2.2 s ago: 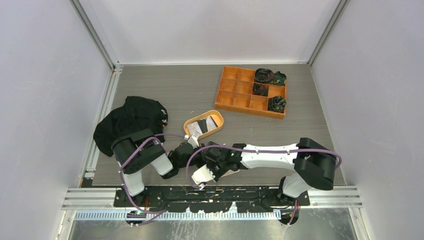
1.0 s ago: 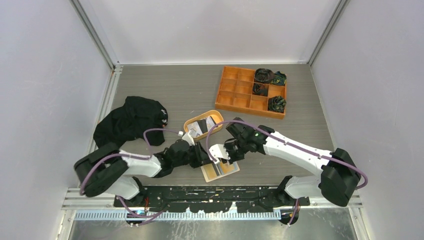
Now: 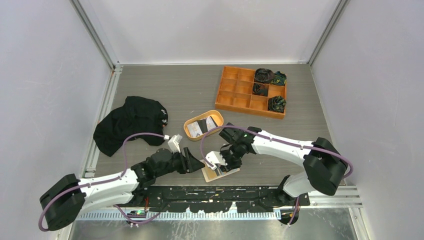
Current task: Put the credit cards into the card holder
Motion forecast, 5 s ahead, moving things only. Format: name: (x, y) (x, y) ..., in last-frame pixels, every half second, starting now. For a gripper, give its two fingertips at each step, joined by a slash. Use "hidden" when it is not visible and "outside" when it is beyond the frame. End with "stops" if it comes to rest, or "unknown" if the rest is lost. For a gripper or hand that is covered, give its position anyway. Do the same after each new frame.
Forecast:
tan card holder: (220, 169) (220, 169) (220, 169) (220, 169) (220, 169) (220, 169) (223, 168) (227, 167) stops
robot's left gripper: (198, 165)/(204, 164) (200, 170)/(206, 168) (201, 166)/(205, 165) (203, 170)/(208, 168) (208, 170)/(213, 168) (210, 169)/(214, 167) (215, 168)/(217, 166) (222, 165)/(224, 164) (225, 162)/(228, 161) (219, 163)/(222, 162) (209, 167)/(214, 166)
robot's right gripper: (226, 171)/(224, 167) (227, 172)/(225, 168) (228, 172)/(226, 168) (228, 171)/(225, 167) (228, 171)/(226, 167) (227, 171)/(225, 167) (227, 168)/(226, 165) (229, 166)/(227, 161) (231, 163)/(229, 158) (231, 164)/(229, 159) (233, 171)/(229, 165)

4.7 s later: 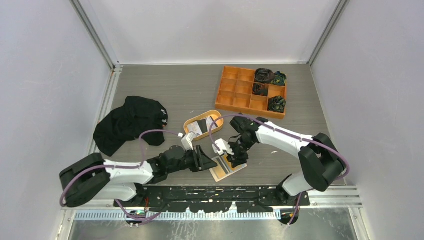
robot's left gripper: (213, 164)/(217, 164) (210, 170)/(216, 168) (213, 170)/(218, 169) (213, 169)/(217, 167) (216, 170)/(220, 168) (217, 168)/(220, 167) (218, 168)/(221, 167) (220, 168)/(223, 166) (222, 166)/(226, 164) (224, 166)/(226, 165) (226, 165)/(228, 164)
robot's right gripper: (232, 167)/(230, 162) (233, 169)/(230, 163) (233, 169)/(230, 164) (233, 169)/(230, 164) (233, 169)/(230, 164) (234, 169)/(230, 163) (242, 159)/(240, 151) (250, 160)/(247, 152) (251, 164)/(248, 156) stops

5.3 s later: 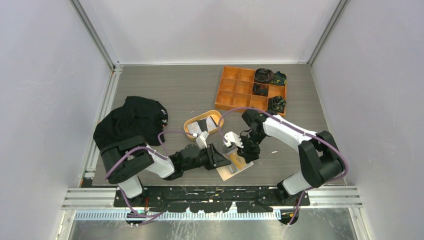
robot's left gripper: (228, 163)/(231, 162) (231, 163)/(234, 162) (231, 163)/(234, 161) (228, 164)/(232, 163) (232, 162)/(237, 161) (227, 163)/(232, 163) (224, 164)/(229, 163) (224, 164)/(229, 164) (223, 164)/(228, 164) (222, 164)/(226, 164) (219, 159)/(220, 159)
robot's right gripper: (246, 162)/(244, 155) (242, 163)/(241, 159) (239, 164)/(239, 160) (239, 164)/(239, 160) (236, 161)/(236, 158) (236, 162)/(236, 159) (235, 162)/(236, 159) (235, 160)/(235, 156) (237, 157)/(237, 152) (240, 158)/(238, 151) (240, 157)/(239, 150)

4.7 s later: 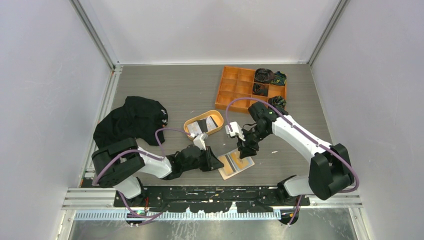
tan card holder: (235, 163) (230, 160) stops
robot's left gripper: (222, 164)/(223, 164) (218, 152)/(219, 152) (204, 142)/(216, 145) (217, 153)/(222, 153) (226, 158)/(231, 158) (226, 160)/(231, 160) (227, 161)/(231, 160) (227, 161)/(232, 160) (227, 161)/(234, 160) stops
robot's right gripper: (240, 157)/(238, 151) (241, 155)/(239, 148) (245, 157)/(244, 138) (240, 150)/(243, 141) (240, 152)/(244, 150) (239, 152)/(242, 151) (239, 153)/(243, 153) (236, 151)/(239, 151) (234, 150)/(236, 150) (232, 149)/(234, 150) (230, 150)/(232, 151)

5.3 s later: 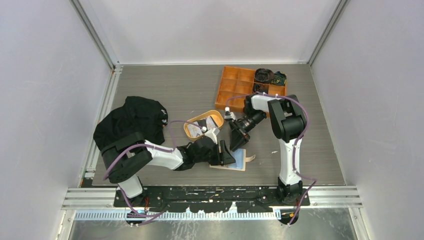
robot's left gripper: (227, 161)/(235, 160) (225, 161)/(232, 160) (225, 161)/(232, 160) (219, 159)/(228, 159) (195, 150)/(206, 150) (176, 139)/(190, 135) (182, 138)/(191, 136) (189, 136)/(193, 135) stops
robot's right gripper: (230, 149)/(232, 151) (237, 144)/(239, 145) (233, 150)/(234, 149) (224, 152)/(224, 151) (222, 147)/(224, 144) (207, 121)/(214, 115) (203, 121)/(209, 121) (197, 125)/(203, 125) (194, 123)/(198, 124) (192, 128)/(195, 128) (195, 130)/(199, 131)

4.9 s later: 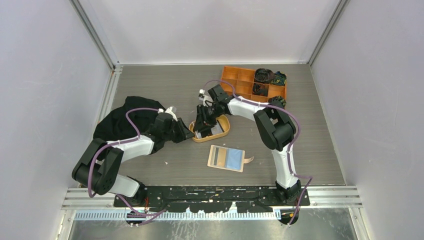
black credit card: (206, 131) (208, 130) (209, 130) (210, 130) (210, 129) (211, 128) (210, 127) (213, 122) (206, 123) (205, 125) (206, 129)
robot's left gripper: (192, 136)/(194, 135) (192, 136)/(195, 135) (193, 136)/(196, 135) (195, 135)/(197, 134) (195, 135)/(197, 134) (195, 135)/(197, 134) (192, 132)/(198, 129) (190, 138)/(196, 135) (203, 136)/(207, 135) (208, 129)/(208, 129) (209, 136)/(210, 136)
robot's right gripper: (194, 131)/(198, 131) (201, 130)/(203, 130) (199, 131)/(202, 132) (199, 131)/(202, 131) (204, 127)/(206, 127) (207, 126)/(207, 126) (213, 122)/(213, 122) (217, 118)/(217, 118) (211, 120)/(211, 120) (209, 122)/(209, 122) (212, 131)/(213, 129)

